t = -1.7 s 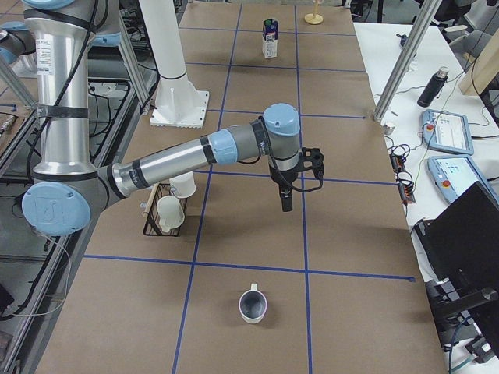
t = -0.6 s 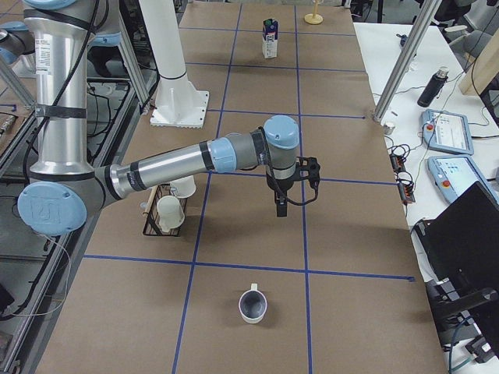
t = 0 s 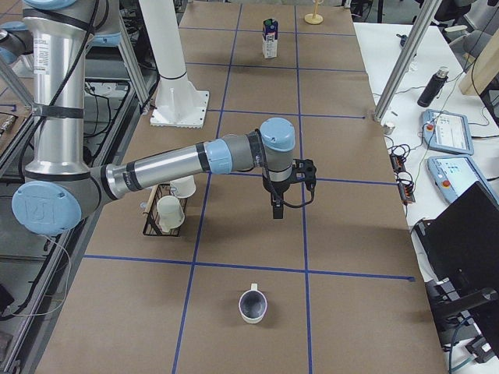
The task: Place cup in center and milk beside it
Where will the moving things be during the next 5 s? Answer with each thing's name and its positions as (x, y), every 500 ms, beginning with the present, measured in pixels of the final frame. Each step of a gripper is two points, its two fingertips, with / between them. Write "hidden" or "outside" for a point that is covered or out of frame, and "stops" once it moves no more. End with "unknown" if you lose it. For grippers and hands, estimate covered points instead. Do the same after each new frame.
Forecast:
white mug with dark interior: (253, 305) (253, 305) (253, 305) (253, 305) (253, 305) hidden hidden hidden (253, 305) (278, 255) (290, 193)
robot's right gripper: (276, 192)/(278, 217) (270, 213)/(273, 239) (272, 257)/(274, 286) (254, 284)/(254, 315) (245, 298)/(246, 330) (252, 302)/(252, 333) (250, 305)/(249, 334) (252, 311)/(250, 338) (257, 317)/(257, 320) (284, 266)/(284, 268) (308, 184)/(309, 185)

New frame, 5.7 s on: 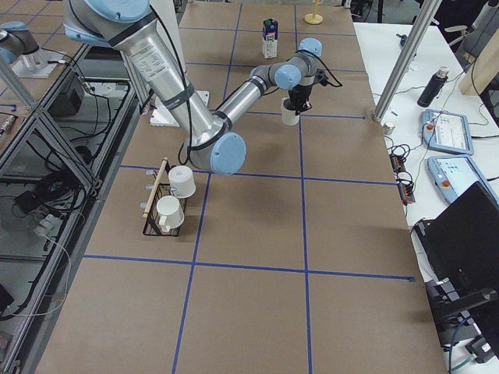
robot's left gripper: outside/(275, 2) outside/(276, 2) outside/(276, 2) outside/(277, 2) outside/(277, 2) (283, 1)/(284, 6) (275, 13)/(279, 18) (268, 18)/(272, 25) (269, 20)/(272, 26) (270, 21)/(273, 27) (270, 24)/(273, 31)
robot's right gripper: (297, 115)/(297, 116) (295, 106)/(296, 106) (299, 105)/(299, 105) (299, 107)/(299, 107) (297, 103)/(303, 109) (307, 96)/(318, 108) (307, 114)/(319, 128) (305, 123)/(316, 137) (305, 126)/(316, 140) stops

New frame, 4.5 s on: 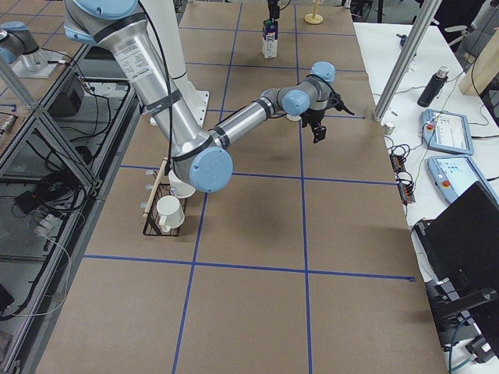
blue and white milk carton: (270, 39) (270, 39) (270, 39) (274, 40) (285, 42) (294, 56) (302, 74) (309, 88) stops
robot's left gripper: (270, 21)/(274, 27) (270, 25)/(273, 31) (268, 27)/(271, 35) (269, 30)/(271, 35) (279, 30)/(281, 35) (305, 48)/(306, 54) (313, 73)/(313, 79) (310, 79)/(309, 85) (312, 70)/(311, 79) (298, 37)/(297, 45) (288, 6)/(284, 14)
robot's right gripper: (304, 128)/(315, 142) (304, 128)/(315, 143) (304, 128)/(314, 142) (304, 128)/(314, 142) (301, 129)/(311, 144) (294, 153)/(303, 170) (291, 167)/(299, 185) (291, 168)/(298, 187) (291, 168)/(298, 186) (293, 169)/(300, 189) (296, 173)/(299, 196)

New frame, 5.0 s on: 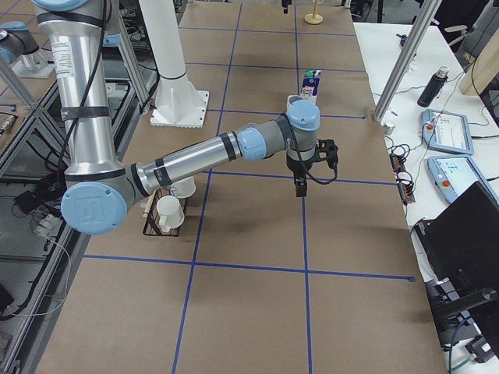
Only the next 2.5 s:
robot's left gripper: (288, 8)/(285, 16) outside/(283, 5) stops
robot's right gripper: (296, 173)/(300, 195) (290, 178)/(292, 202) (284, 185)/(285, 209) (281, 186)/(281, 210) (280, 186)/(281, 209) (281, 183)/(283, 206)

